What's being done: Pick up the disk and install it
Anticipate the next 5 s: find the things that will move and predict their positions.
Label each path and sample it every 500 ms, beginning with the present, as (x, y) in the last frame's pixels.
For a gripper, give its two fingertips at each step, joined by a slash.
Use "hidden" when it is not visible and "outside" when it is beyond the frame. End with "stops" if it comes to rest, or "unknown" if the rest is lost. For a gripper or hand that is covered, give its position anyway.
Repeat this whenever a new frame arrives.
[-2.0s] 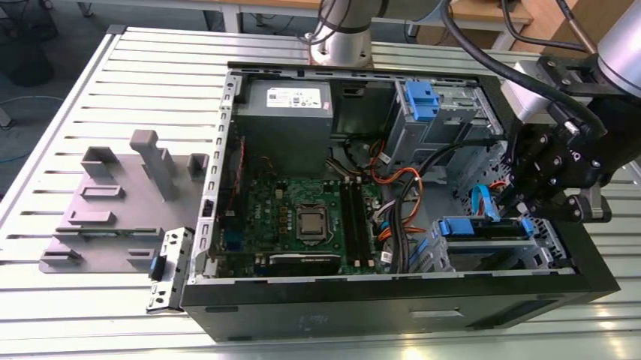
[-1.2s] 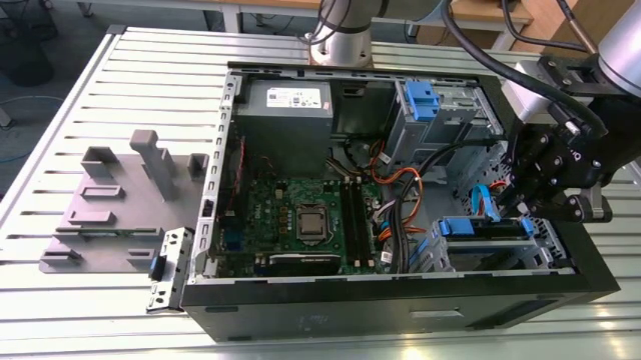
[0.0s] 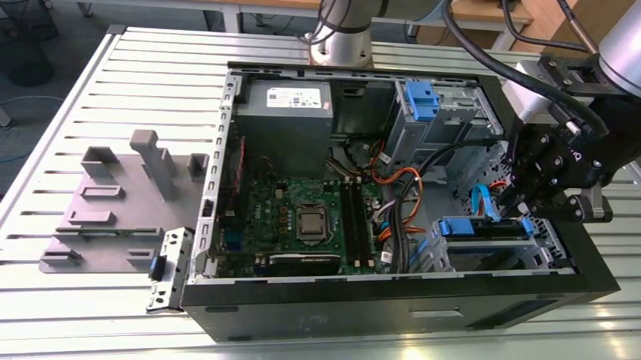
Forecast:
black SATA power connector: (504, 211) (505, 210) (507, 209) (508, 208) (510, 207) (509, 205) (508, 204) (507, 202) stops

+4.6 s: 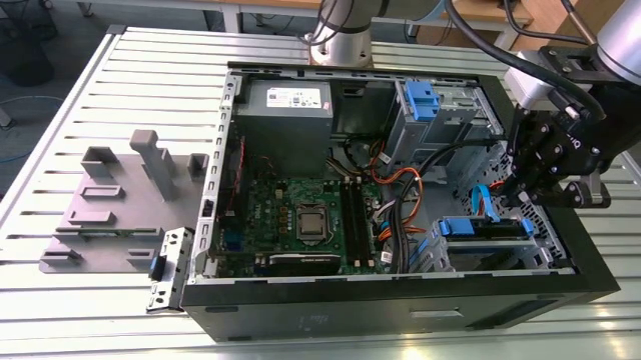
black SATA power connector: (505, 199) (504, 198) (505, 197) (506, 197) (509, 196) (513, 194) (518, 192) stops
gripper: (505, 194)/(509, 204) (504, 193)/(509, 203) (504, 192)/(509, 202) (502, 187)/(511, 207) (501, 182)/(513, 211) (502, 183)/(515, 211) (507, 183)/(520, 211) (511, 183)/(524, 211) stops

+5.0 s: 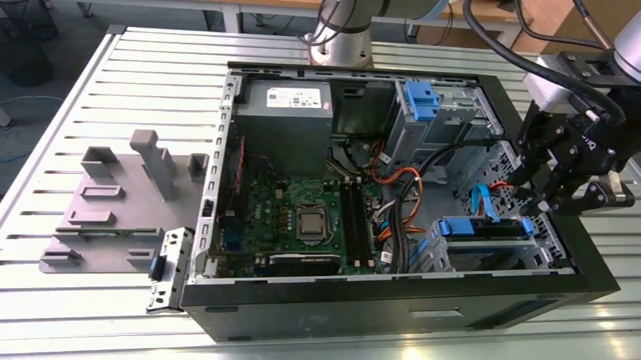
gripper: (515, 184)/(528, 211) (516, 184)/(529, 211) (516, 184)/(529, 211) (516, 184)/(529, 211) (518, 191)/(525, 205) (519, 193)/(523, 202) (520, 195)/(522, 200) (520, 195)/(522, 200) (519, 195)/(521, 200) (515, 195)/(518, 200) (513, 196)/(515, 200)

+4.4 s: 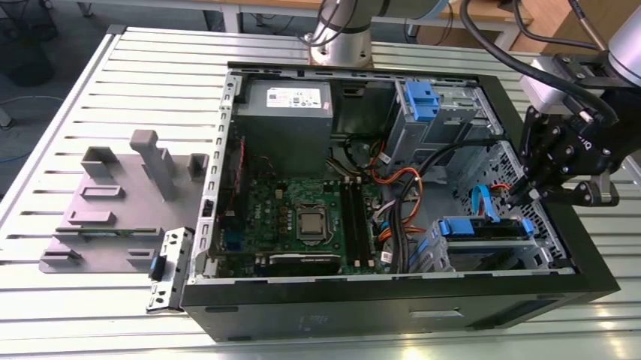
black SATA power connector: (515, 200) (514, 201) (513, 202) (511, 203) (510, 204) (510, 206) (511, 208) (512, 211) (513, 214) (514, 216) (515, 218)
gripper: (516, 195)/(518, 200) (513, 196)/(515, 200) (513, 195)/(515, 200) (511, 196)/(513, 201) (512, 199)/(515, 204) (514, 203)/(516, 207) (514, 205)/(516, 210) (515, 208)/(517, 213) (516, 211)/(519, 216) (518, 214)/(520, 219) (518, 216)/(521, 221)

